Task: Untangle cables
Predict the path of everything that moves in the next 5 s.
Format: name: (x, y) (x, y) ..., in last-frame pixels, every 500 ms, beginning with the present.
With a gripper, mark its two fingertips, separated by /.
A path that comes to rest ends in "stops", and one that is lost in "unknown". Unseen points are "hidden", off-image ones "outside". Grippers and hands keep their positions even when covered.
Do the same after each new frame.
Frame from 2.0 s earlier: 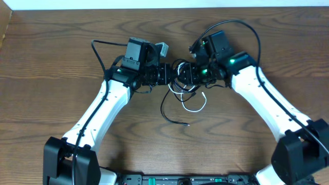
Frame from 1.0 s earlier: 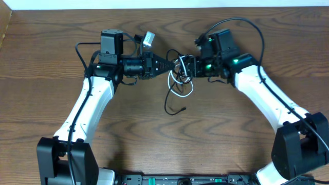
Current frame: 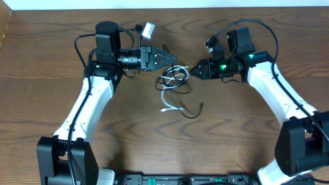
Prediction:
black cable: (175, 85) (169, 85) (173, 81) (172, 81) (174, 92) (189, 100) (202, 101) (208, 98) (211, 96) (213, 95) (208, 96)
white cable: (173, 85) (175, 88) (175, 79) (175, 81) (173, 91) (186, 99) (203, 97) (209, 93) (212, 91) (213, 89) (210, 89)
robot's left gripper: (175, 58)/(176, 58) (172, 49)/(172, 49) (171, 48)/(171, 48) (170, 48)/(171, 48) (170, 53)/(170, 53) (157, 77)/(165, 75) (150, 74)/(164, 74) (188, 78)/(201, 90) (208, 83)/(218, 94) (214, 90)/(220, 95) (215, 90)/(216, 91)
robot's right gripper: (190, 72)/(199, 72) (184, 74)/(194, 76) (176, 72)/(186, 76) (172, 66)/(181, 71) (174, 83)/(174, 83) (192, 92)/(192, 92) (210, 85)/(210, 85) (214, 81)/(214, 81) (213, 78)/(213, 78) stops

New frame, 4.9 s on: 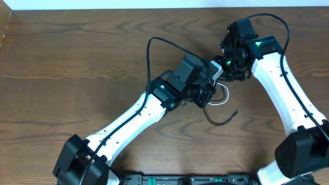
black cable: (208, 96) (203, 96) (195, 90) (188, 84) (196, 85) (200, 90) (188, 86) (186, 84) (185, 84) (182, 81) (185, 78)
white cable: (210, 89) (209, 92) (197, 85) (192, 82) (196, 85) (205, 88) (193, 83) (188, 80) (185, 77) (187, 79) (191, 76)
robot's left gripper: (215, 90)/(216, 91) (207, 86)/(207, 86) (196, 73)/(197, 73) (189, 68)/(190, 68) (178, 60)/(178, 60) (135, 51)/(135, 51) (141, 63)/(142, 63) (164, 68)/(176, 69) (160, 76)/(172, 75) (163, 84)/(168, 84) (164, 81)/(165, 81)
robot's right gripper: (213, 77)/(213, 77) (209, 73)/(218, 75) (199, 69)/(216, 72) (191, 67)/(202, 68) (202, 80)/(203, 80) (210, 83)/(210, 83) (196, 77)/(196, 77) (190, 73)/(190, 73) (189, 73)/(189, 73) (188, 74)/(188, 74) (195, 68)/(195, 68)

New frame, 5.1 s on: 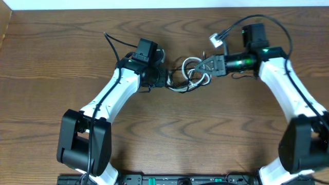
black cable: (185, 77) (163, 84) (154, 77) (159, 73) (167, 71) (161, 71) (159, 73) (156, 78) (159, 76) (161, 74) (163, 74)
white cable: (191, 76) (181, 80) (165, 78) (167, 75) (173, 72) (169, 70) (168, 70) (166, 76) (169, 75) (172, 74) (174, 71)
robot's left gripper: (163, 80)/(163, 80) (144, 75)/(145, 75) (155, 52)/(155, 53) (163, 39)/(164, 39) (168, 32)/(169, 32) stops
robot's right gripper: (197, 66)/(197, 66) (226, 65)/(226, 65) (207, 62)/(215, 61) (191, 66)/(201, 63) (187, 66)/(196, 64) (174, 60)/(182, 58) (172, 55)/(181, 56) (166, 62)/(175, 63) (174, 68)/(182, 66) (180, 73)/(183, 68) (176, 74)/(177, 71)

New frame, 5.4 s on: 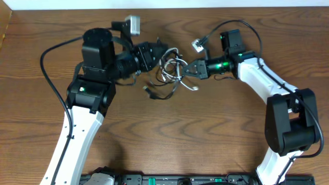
black cable: (165, 74) (184, 86) (191, 92) (191, 92) (191, 92) (191, 92) (192, 85) (191, 90) (184, 86) (177, 80) (177, 77)
white cable: (175, 68) (197, 78) (202, 86) (206, 85) (206, 85) (206, 85) (201, 81) (199, 85) (193, 82) (187, 74) (186, 69)
robot's left gripper: (165, 48)/(166, 48) (146, 73)/(153, 73) (160, 78)/(175, 80) (180, 70)/(194, 73) (188, 75)/(201, 79) (189, 79)/(191, 80) (197, 69)/(198, 70) (194, 73)/(195, 73) (192, 71)/(193, 71) (185, 62)/(186, 62) (180, 59)/(181, 59)
robot's right gripper: (183, 72)/(183, 72) (204, 72)/(204, 72) (206, 76)/(206, 76) (222, 72)/(223, 72) (224, 73)/(225, 73) (224, 74)/(226, 74) (220, 72)/(223, 72) (212, 71)/(217, 71) (207, 81)/(213, 83) (199, 81)/(209, 84) (197, 67)/(208, 65)

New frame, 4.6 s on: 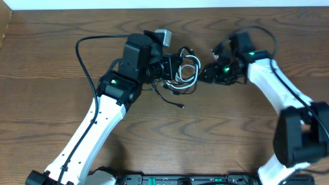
black cable: (175, 79) (177, 77) (181, 77) (183, 75) (181, 76) (176, 85) (182, 85) (184, 86) (184, 86) (176, 87) (169, 87)
white cable: (186, 72) (187, 69) (190, 69) (187, 69) (184, 73) (181, 78) (186, 80) (190, 82) (192, 84) (183, 84) (177, 84)
robot's left gripper: (181, 60)/(182, 60) (181, 60)/(182, 60) (185, 64)/(186, 64) (164, 64)/(165, 63) (165, 71)/(166, 71) (167, 71)/(168, 71) (179, 71)/(180, 71) (187, 76)/(188, 76) (175, 71)/(176, 71) (154, 73)/(155, 73) (171, 66)/(172, 66)
robot's right gripper: (199, 79)/(209, 80) (194, 66)/(205, 63) (200, 63)/(200, 63) (197, 67)/(197, 67) (195, 62)/(195, 62) (207, 63)/(207, 63) (201, 69)/(206, 67) (195, 75)/(202, 72) (200, 78)/(200, 78) (212, 61)/(212, 61) (198, 70)/(206, 70)

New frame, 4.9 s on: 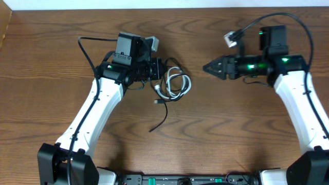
black cable: (168, 87) (175, 85) (175, 85) (171, 82) (173, 81) (157, 76) (154, 80) (153, 79) (156, 80) (160, 83) (164, 85)
white cable: (175, 84) (187, 83) (185, 84) (185, 78) (203, 76) (226, 91) (240, 86) (257, 54) (276, 45) (288, 40) hidden
robot's left gripper: (166, 68)/(167, 68) (175, 65)/(175, 65) (175, 65)/(175, 65) (159, 64)/(160, 64) (153, 65)/(154, 65) (124, 65)/(125, 65) (118, 69)/(119, 69) (118, 70)/(119, 70) (121, 71)/(121, 71) (151, 75)/(152, 75) (155, 76)/(155, 76)
robot's right gripper: (204, 68)/(211, 66) (178, 72)/(186, 75) (175, 78)/(177, 79) (186, 68)/(186, 68) (237, 67)/(237, 67) (287, 82)/(287, 82) (294, 66)/(294, 66) outside outside outside outside

